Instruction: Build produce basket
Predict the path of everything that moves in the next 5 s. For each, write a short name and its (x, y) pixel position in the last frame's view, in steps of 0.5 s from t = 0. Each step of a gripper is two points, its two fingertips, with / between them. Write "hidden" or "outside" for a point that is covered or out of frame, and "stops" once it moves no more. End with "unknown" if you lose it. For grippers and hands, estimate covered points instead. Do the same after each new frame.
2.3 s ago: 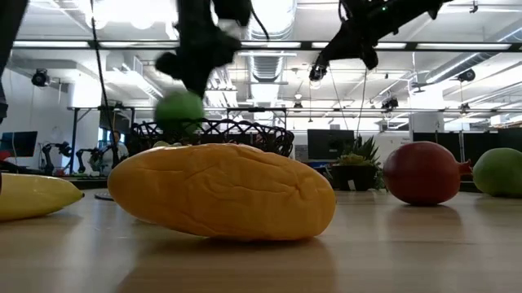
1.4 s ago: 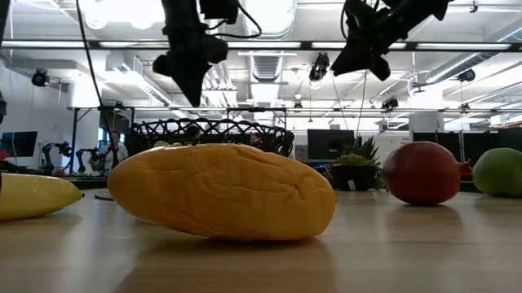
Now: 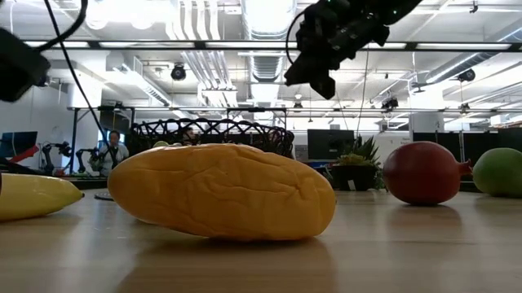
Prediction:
yellow banana: (29, 196) (24, 161) (112, 99) (209, 78) (224, 134) (223, 149) hidden hidden hidden hidden hidden
red pomegranate: (423, 173) (423, 173) (423, 173) (423, 173) (423, 173) (423, 173) (423, 173) (423, 173) (423, 173) (423, 173) (393, 148)
robot's left gripper: outside outside (91, 40)/(100, 28) (249, 86)/(255, 78) (221, 141)/(229, 134) (222, 154)/(234, 146) (224, 117)/(240, 106) (230, 76)/(244, 64) (226, 90)/(240, 78) (226, 88)/(238, 76) (217, 71)/(227, 57)
robot's right gripper: (286, 77)/(286, 81) (286, 73)/(286, 77) (297, 39)/(297, 43) (319, 30)/(320, 34) (339, 22)/(340, 26) (333, 35)/(334, 38) (340, 64)/(341, 67) (423, 108)/(424, 117) (482, 128)/(472, 142) (470, 164)/(463, 170) (436, 153)/(435, 154)

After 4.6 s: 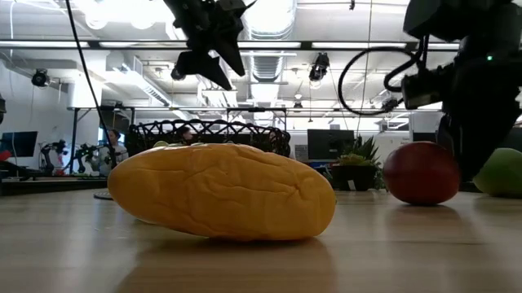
red pomegranate: (423, 173) (385, 142) (344, 149) (302, 157) (268, 163) (264, 163) (263, 164) (263, 164) (263, 164) (261, 161) (233, 66)
robot's left gripper: (226, 86)/(238, 74) (213, 63)/(222, 49) (191, 17)/(198, 4) (172, 33)/(178, 20) (187, 40)/(193, 23) (183, 29)/(187, 4) (150, 37)/(160, 7) (151, 71)/(159, 43) (145, 60)/(140, 33) (129, 69)/(123, 44) (141, 25)/outside
robot's right gripper: (471, 173)/(464, 178) (416, 131)/(416, 131) (263, 81)/(263, 81) (285, 72)/(285, 72) (381, 74)/(378, 83) (330, 65)/(301, 90) (323, 118)/(318, 144) (267, 100)/(309, 139) (241, 134)/(285, 159) (221, 177)/(262, 186) (238, 74)/(269, 100)

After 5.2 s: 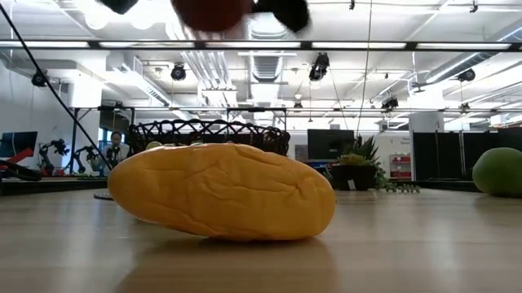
red pomegranate: (212, 3) hidden hidden hidden (155, 59) hidden hidden hidden hidden hidden hidden
green pear: (501, 173) (501, 173) (501, 173) (501, 173) (501, 173) (501, 173) (501, 173) (501, 173) (501, 173) (498, 173) (351, 159)
robot's left gripper: outside outside outside outside (167, 15)/(167, 15) (177, 95)/(177, 95) (185, 58)/(185, 58) (191, 50)/(191, 50) stops
robot's right gripper: outside/(222, 18) outside outside outside (251, 6)/(281, 39) (251, 3)/(281, 37) (374, 94)/(406, 92) (441, 138)/(455, 124) (502, 167)/(500, 151) (499, 173)/(494, 163) (350, 145)/(361, 156)

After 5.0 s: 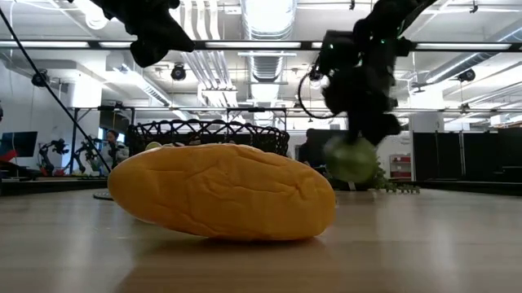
green pear: (351, 159) (249, 46) (223, 63) (216, 49) (219, 60) (215, 97) (226, 127) (239, 139) (242, 141) stops
robot's left gripper: (191, 47)/(191, 47) (182, 15)/(182, 15) outside (202, 31)/(195, 37) (214, 42)/(213, 46) (207, 74)/(207, 77) (219, 102)/(220, 99) (240, 118)/(244, 114) (231, 89)/(239, 78) (188, 47)/(192, 24) (153, 81)/(158, 56)
robot's right gripper: (350, 145)/(361, 156) (260, 36)/(262, 67) (233, 50)/(237, 76) (227, 38)/(230, 64) (227, 45)/(232, 72) (231, 63)/(241, 97) (247, 67)/(266, 97) (256, 36)/(275, 67) (254, 46)/(275, 75) (247, 12)/(268, 93) (220, 91)/(241, 134)

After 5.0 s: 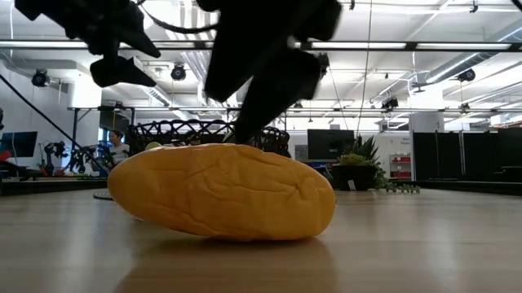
wrinkled orange mango: (222, 192) (257, 195) (304, 122) (277, 85) (252, 106) (259, 150) (259, 162) stops
robot's left gripper: (153, 81)/(158, 56) (154, 76)/(158, 49) (149, 64)/(150, 34) (151, 73)/(154, 46) (157, 83)/(163, 58) (155, 80)/(161, 53) (155, 80)/(161, 54) (161, 56)/(165, 32) (174, 33)/outside outside outside
robot's right gripper: (220, 91)/(241, 134) (227, 163)/(235, 181) (371, 172)/(357, 167) (243, 52)/(254, 58) (247, 125)/(259, 127) (243, 142)/(259, 146) (249, 109)/(271, 114) (279, 37)/(292, 42) (366, 52)/(371, 56) (397, 67)/(401, 68) (394, 71)/(398, 70)

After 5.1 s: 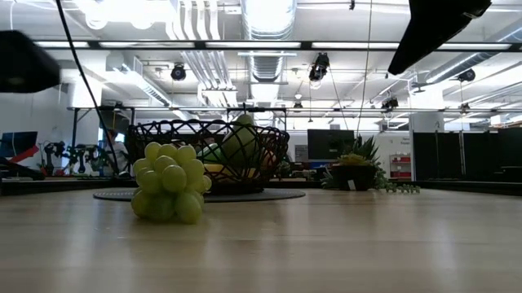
dark avocado: hidden hidden (3, 167) (67, 101) (166, 63) (178, 113) (188, 153) stops
robot's left gripper: outside outside outside (25, 99)/(4, 71) (190, 81)/(204, 69) (189, 128)/(203, 122) (173, 138)/(195, 133) (165, 84)/(187, 59) (120, 117)/(165, 93) (166, 171)/(202, 156) (180, 171)/(193, 165)
robot's right gripper: (394, 71)/(398, 70) (395, 70)/(398, 70) (395, 71)/(397, 69) (394, 70)/(396, 68) (383, 64)/(389, 64) (382, 62)/(389, 63) (382, 62)/(388, 63) (382, 62)/(388, 63) (374, 58)/(382, 60) (373, 56)/(381, 59) (371, 54)/(380, 58)

